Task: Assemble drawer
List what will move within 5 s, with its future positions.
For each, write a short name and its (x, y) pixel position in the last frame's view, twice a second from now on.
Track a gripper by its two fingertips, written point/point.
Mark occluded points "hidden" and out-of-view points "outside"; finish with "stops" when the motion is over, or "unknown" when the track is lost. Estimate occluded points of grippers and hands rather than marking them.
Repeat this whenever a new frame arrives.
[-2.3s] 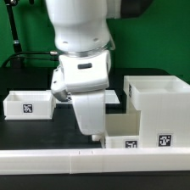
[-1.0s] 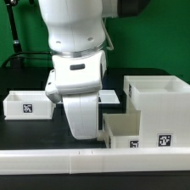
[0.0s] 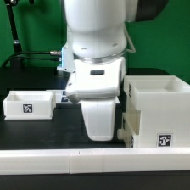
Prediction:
gripper: (108, 137)/(109, 115) (78, 117)/(81, 98) (67, 112)/(71, 94) (58, 109)/(66, 92) (37, 88)/(56, 77) (33, 91)/(59, 84) (36, 97)/(63, 95) (38, 101)/(65, 99) (42, 106)/(69, 105) (52, 106)/(58, 105) (54, 105)/(56, 105)

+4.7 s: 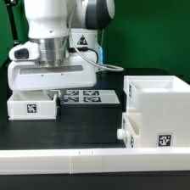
small white drawer with knob: (33, 105) (33, 105) (46, 89) (51, 90) (56, 95) (73, 102) (86, 107) (96, 108) (104, 109) (105, 111) (106, 112)
gripper: (54, 106)/(56, 105) (54, 105)/(56, 105) (69, 88)/(71, 87) (68, 88)/(69, 88) (67, 91)/(68, 90) (64, 94)/(64, 93) (75, 103)/(74, 102) (80, 103)/(80, 102) (89, 103)/(89, 102) (89, 106)/(89, 105) (90, 106)/(90, 106)

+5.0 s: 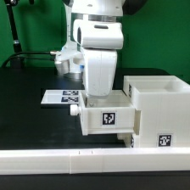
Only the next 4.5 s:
small white drawer with knob: (106, 112) (113, 114) (119, 114) (120, 114) (120, 114) (120, 114) (120, 114) (120, 114) (126, 113) (148, 113)
gripper: (90, 106)/(90, 106) (97, 108)/(97, 107) (104, 108)/(104, 107) (105, 108)/(104, 107) (105, 97)/(102, 88) (70, 85)/(67, 74) (65, 92)/(62, 80) (61, 108)/(61, 93) (81, 114)/(82, 97) (106, 114)/(107, 96)

